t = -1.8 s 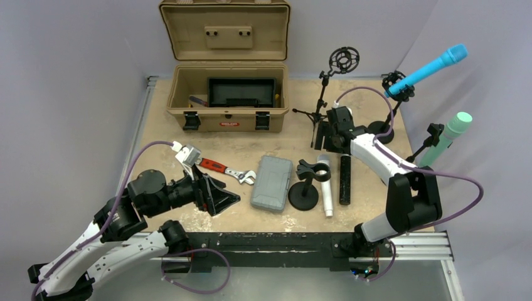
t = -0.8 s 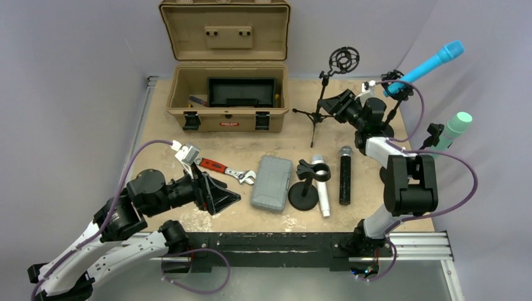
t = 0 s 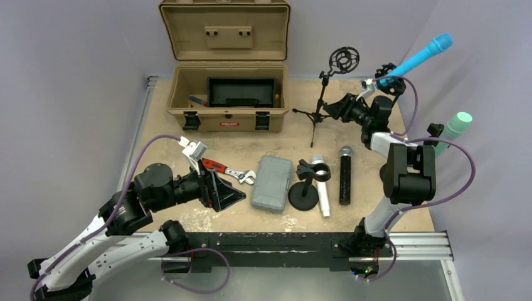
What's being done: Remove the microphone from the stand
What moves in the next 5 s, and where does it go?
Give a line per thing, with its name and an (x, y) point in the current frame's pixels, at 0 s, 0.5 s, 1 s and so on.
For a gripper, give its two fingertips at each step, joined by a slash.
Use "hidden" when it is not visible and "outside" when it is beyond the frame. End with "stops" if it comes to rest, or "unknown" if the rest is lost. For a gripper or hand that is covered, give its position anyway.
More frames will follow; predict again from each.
black tripod stand with shock mount: (326, 94) (326, 94) (325, 94) (325, 94) (317, 104) (309, 115) (303, 121) stops
robot's right gripper: (324, 107)/(330, 108) (320, 106)/(330, 107) (318, 87)/(334, 86) (314, 89)/(320, 87) (309, 102)/(311, 101) (300, 114)/(302, 113) (293, 130)/(310, 126) (308, 134)/(320, 131) (305, 141)/(310, 141) (302, 140)/(306, 141) (299, 138)/(300, 139)

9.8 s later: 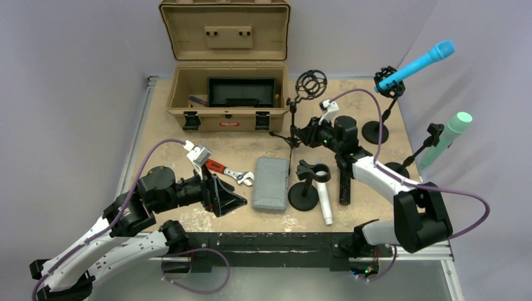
short black stand with clip: (308, 185) (308, 185) (308, 185) (308, 185) (308, 185) (307, 186) (307, 190) (305, 195) stops
robot's right gripper: (296, 133)/(299, 132) (305, 141)/(306, 141) (297, 133)/(305, 133) (295, 133)/(299, 133) (296, 129)/(298, 129) (297, 132)/(300, 131) (300, 132)/(304, 130) (300, 132)/(303, 130) (301, 131)/(313, 128) (302, 117)/(315, 115) (339, 86)/(357, 90)

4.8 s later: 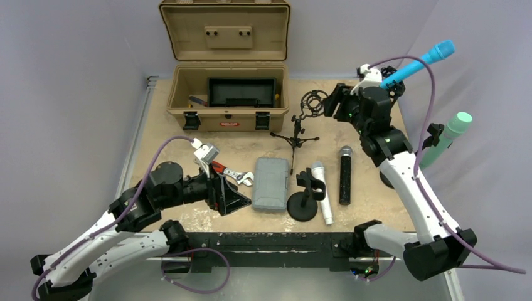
blue microphone: (417, 64) (417, 64) (417, 64) (417, 64) (422, 63) (443, 36) (396, 68) (343, 139) (329, 162) (328, 166) (334, 169)
robot's left gripper: (238, 188)/(251, 200) (229, 189)/(239, 204) (228, 191)/(240, 205) (231, 191)/(244, 203) (234, 190)/(247, 202) (235, 190)/(247, 202) (239, 190)/(251, 202) (247, 188)/(259, 200) (242, 188)/(252, 201) stops
robot's right gripper: (324, 101)/(340, 102) (387, 58)/(405, 68) (416, 58)/(431, 71) (408, 63)/(419, 73) (417, 62)/(425, 69) (435, 36)/(445, 42) (379, 70)/(389, 71) (337, 141)/(346, 140) (323, 163)/(331, 162) (323, 166)/(333, 165) (323, 142)/(338, 141)

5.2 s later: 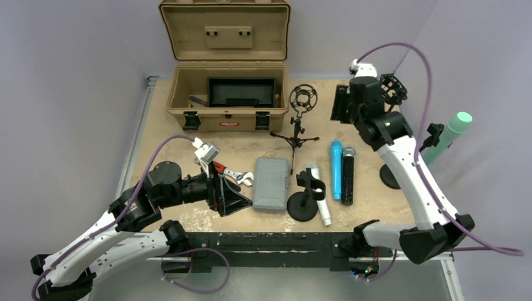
black round-base stand with shock mount: (384, 111) (384, 111) (384, 111) (382, 111) (383, 112) (385, 112) (385, 113) (383, 112) (374, 107) (352, 98) (339, 96)
black microphone with silver head: (347, 175) (354, 176) (362, 178) (372, 181) stops
robot's right gripper: (334, 110)/(347, 111) (402, 62)/(412, 66) (408, 78)/(417, 82) (402, 84)/(410, 87) (400, 88)/(408, 92) (402, 76)/(416, 83) (411, 79)/(424, 86) (394, 88)/(402, 91) (384, 84)/(385, 85) (359, 73)/(360, 74) (352, 60)/(364, 67)

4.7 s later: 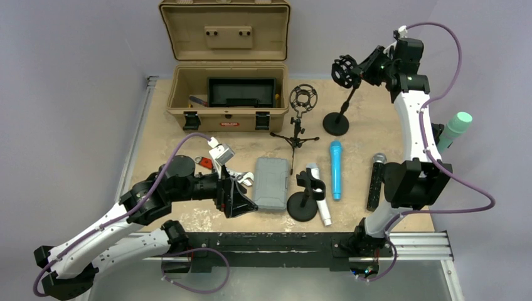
black round-base stand with shock mount: (343, 96) (337, 96) (338, 96) (338, 96) (338, 95) (339, 96) (338, 96) (338, 96) (338, 96) (337, 100) (336, 106)
robot's left gripper: (247, 191)/(257, 206) (246, 190)/(258, 205) (249, 189)/(262, 202) (249, 189)/(262, 202) (249, 188)/(261, 201) (243, 181)/(256, 195) (242, 181)/(256, 195) (242, 181)/(255, 195) (242, 181)/(256, 195) (245, 182)/(258, 195) (247, 182)/(261, 195)
robot's right gripper: (353, 70)/(356, 72) (365, 56)/(377, 64) (361, 71)/(369, 76) (354, 74)/(362, 79) (350, 77)/(357, 82) (351, 84)/(358, 88) (350, 98)/(358, 103) (356, 68)/(365, 73) (352, 76)/(361, 81) (354, 79)/(363, 83) (349, 98)/(358, 102)

